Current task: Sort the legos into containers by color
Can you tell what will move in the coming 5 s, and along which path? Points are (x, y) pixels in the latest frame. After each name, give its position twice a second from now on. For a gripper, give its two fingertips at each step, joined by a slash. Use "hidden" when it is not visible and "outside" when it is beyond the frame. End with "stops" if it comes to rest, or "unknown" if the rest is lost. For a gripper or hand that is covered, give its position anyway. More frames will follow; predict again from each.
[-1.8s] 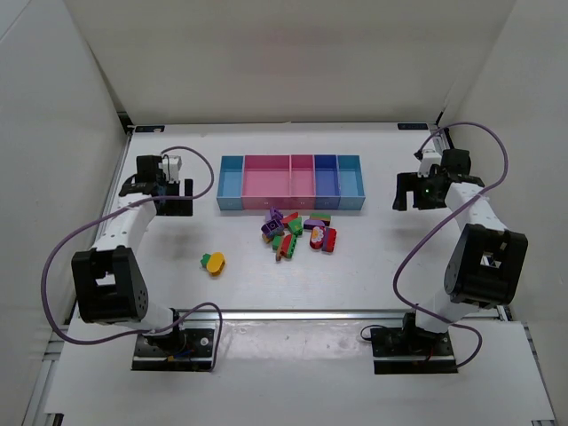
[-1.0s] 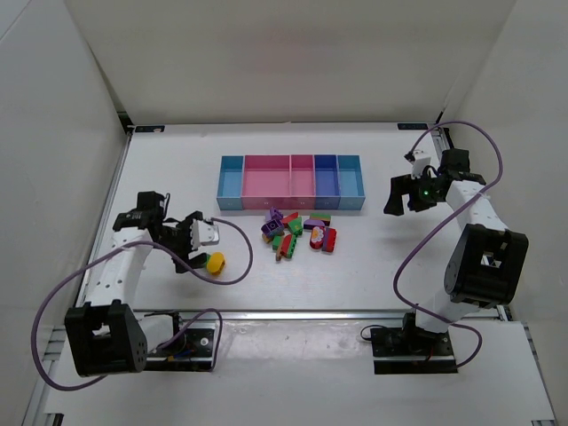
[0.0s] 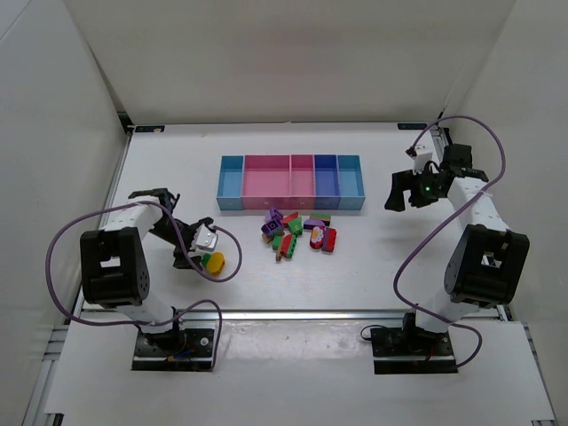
yellow rounded lego: (216, 264) (216, 263) (216, 263) (216, 263) (217, 261) (221, 252) (221, 225) (220, 199) (235, 185) (248, 182) (256, 179)
small green lego: (206, 261) (206, 260) (206, 260) (206, 259) (207, 257) (211, 249) (211, 225) (211, 200) (226, 189) hidden hidden
robot's left gripper: (211, 244)/(203, 269) (210, 248)/(203, 269) (209, 253)/(202, 273) (209, 251)/(203, 267) (210, 252)/(206, 263) (211, 246)/(209, 255) (211, 222)/(211, 233) (208, 196)/(211, 206) (221, 182)/(226, 192) (237, 179)/(241, 190) (243, 176)/(247, 187)
robot's right gripper: (386, 206)/(408, 201) (387, 206)/(409, 201) (387, 206)/(409, 201) (387, 206)/(408, 201) (387, 206)/(408, 201) (383, 203)/(404, 199) (343, 179)/(361, 177) (296, 179)/(310, 178) (267, 173)/(280, 171) (256, 178)/(267, 172) (251, 184)/(261, 176)

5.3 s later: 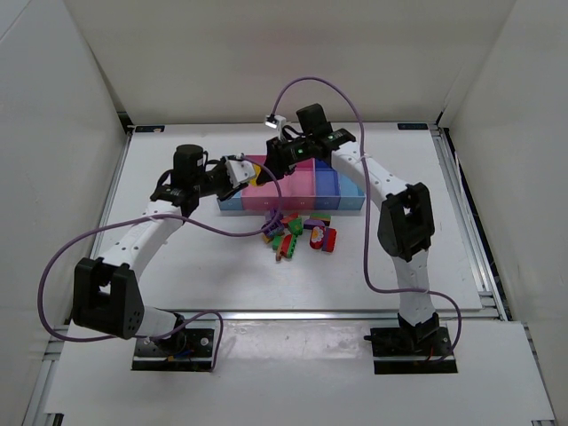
yellow rounded lego: (257, 176) (258, 175) (285, 165) (317, 154) (331, 155) (345, 159) (352, 164) (351, 178) (350, 189) hidden hidden
robot's left gripper: (244, 173)/(248, 184) (244, 175)/(249, 185) (239, 187)/(244, 197) (225, 164)/(233, 171) (224, 174)/(233, 179) (223, 176)/(233, 180) (220, 170)/(239, 178) (218, 165)/(241, 175) (220, 162)/(243, 174) (221, 166)/(243, 179) (239, 190)/(254, 204)
robot's right gripper: (256, 182)/(260, 180) (257, 180)/(260, 178) (283, 163)/(286, 163) (313, 159)/(318, 158) (330, 161)/(336, 161) (345, 164)/(351, 164) (350, 171)/(357, 171) (354, 178)/(364, 176) (348, 183)/(360, 180) (332, 228)/(335, 212) (329, 232)/(336, 218)

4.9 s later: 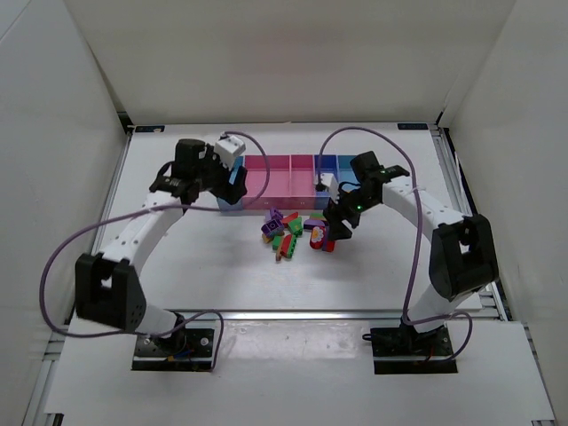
purple rounded lego with blue print: (272, 228) (272, 228) (272, 228) (272, 228) (272, 228) (272, 228) (272, 226) (274, 196) (280, 181) (278, 170) (275, 162)
yellow lego with black stripes: (270, 236) (270, 236) (270, 236) (270, 236) (270, 236) (270, 236) (270, 234) (279, 206) (290, 188) (289, 177) (286, 168)
robot's left gripper: (228, 176)/(247, 190) (254, 216)/(264, 226) (256, 226)/(272, 245) (257, 213)/(274, 232) (262, 213)/(276, 229) (264, 218)/(277, 234) (269, 223)/(275, 230) (264, 194)/(271, 200) (276, 178)/(278, 181) (271, 164)/(272, 166) (271, 161)/(272, 164)
robot's right gripper: (328, 239)/(332, 224) (343, 212)/(355, 205) (349, 213)/(362, 206) (351, 215)/(364, 209) (354, 214)/(368, 208) (354, 215)/(367, 209) (356, 211)/(371, 206) (344, 192)/(354, 191) (320, 178)/(320, 175) (310, 187)/(308, 182) (300, 182)/(299, 176)

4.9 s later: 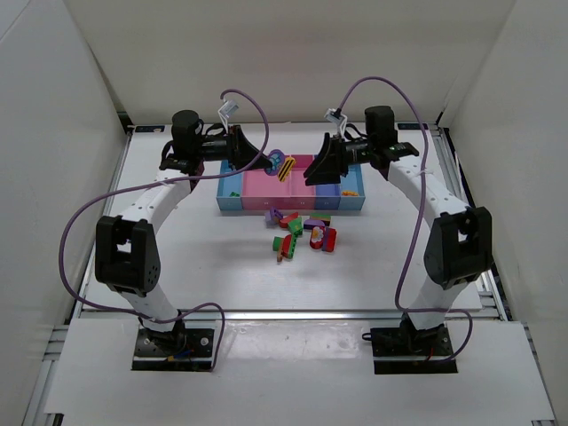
purple rounded lego with blue print: (275, 162) (276, 162) (276, 162) (276, 162) (276, 162) (276, 164) (252, 132) (251, 134) (247, 135) (263, 135) (301, 150)
yellow lego with black stripes: (286, 169) (287, 168) (287, 168) (287, 168) (287, 169) (287, 171) (306, 180) (333, 174) (351, 175) (351, 177) (348, 175)
robot's left gripper: (271, 162)/(272, 164) (272, 161)/(273, 163) (272, 161)/(273, 163) (272, 162)/(273, 163) (272, 162)/(273, 163) (272, 162)/(272, 165) (250, 132)/(251, 134) (246, 134)/(251, 136) (238, 135)/(246, 137) (255, 134)/(263, 137) (295, 147)/(302, 150)
robot's right gripper: (304, 182)/(302, 175) (294, 183)/(292, 176) (289, 177)/(291, 171) (285, 170)/(287, 163) (282, 171)/(282, 167) (282, 173)/(282, 170) (300, 183)/(301, 180) (329, 174)/(336, 172) (349, 174)/(357, 172) (342, 182)/(365, 176) (357, 155)/(385, 149)

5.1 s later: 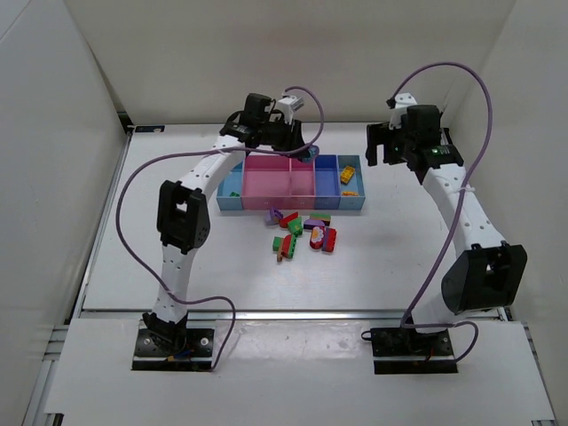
purple rounded lego with blue print: (309, 153) (324, 167) (325, 176) (326, 189) stops
robot's left gripper: (303, 152)/(310, 155) (317, 166)/(323, 168) (319, 170)/(326, 173) (319, 162)/(329, 165) (264, 132)/(274, 138) (267, 205)/(272, 215) (268, 234)/(273, 240) (254, 236)/(269, 244) (262, 208)/(272, 221) (268, 208)/(275, 224) (270, 204)/(276, 220)
robot's right gripper: (367, 154)/(397, 149) (381, 164)/(411, 161) (384, 167)/(414, 165) (375, 183)/(399, 176) (346, 224)/(354, 204) (336, 225)/(344, 205) (339, 222)/(350, 204) (346, 227)/(360, 210) (346, 226)/(360, 209) stops

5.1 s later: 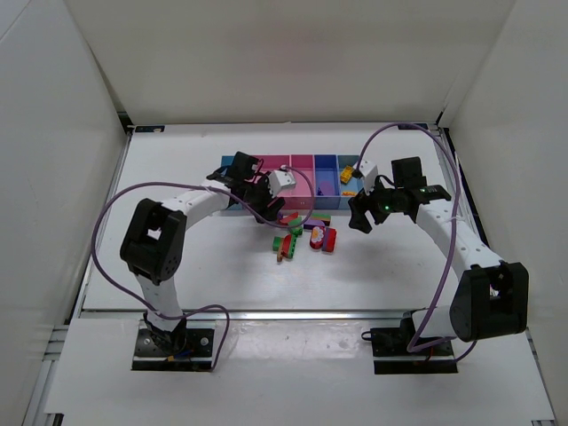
lavender lego with orange-patterned top: (273, 216) hidden (275, 210) (284, 150) (292, 133) (288, 122) (273, 116) (259, 131) (257, 135) (259, 137) (261, 138)
robot's left gripper: (270, 203)/(277, 219) (273, 204)/(278, 217) (273, 199)/(277, 206) (280, 138)/(284, 142) (282, 123)/(286, 125) (282, 118)/(286, 118) (256, 109)/(261, 104) (249, 136)/(253, 126) (247, 136)/(251, 125) (251, 140)/(254, 129) (254, 141)/(257, 130)
robot's right gripper: (350, 225)/(364, 208) (352, 223)/(366, 208) (348, 222)/(363, 208) (325, 174)/(339, 167) (298, 152)/(310, 145) (292, 133)/(302, 129) (296, 150)/(312, 140) (269, 168)/(282, 145) (267, 157)/(280, 137) (261, 157)/(272, 136) (262, 150)/(271, 133)

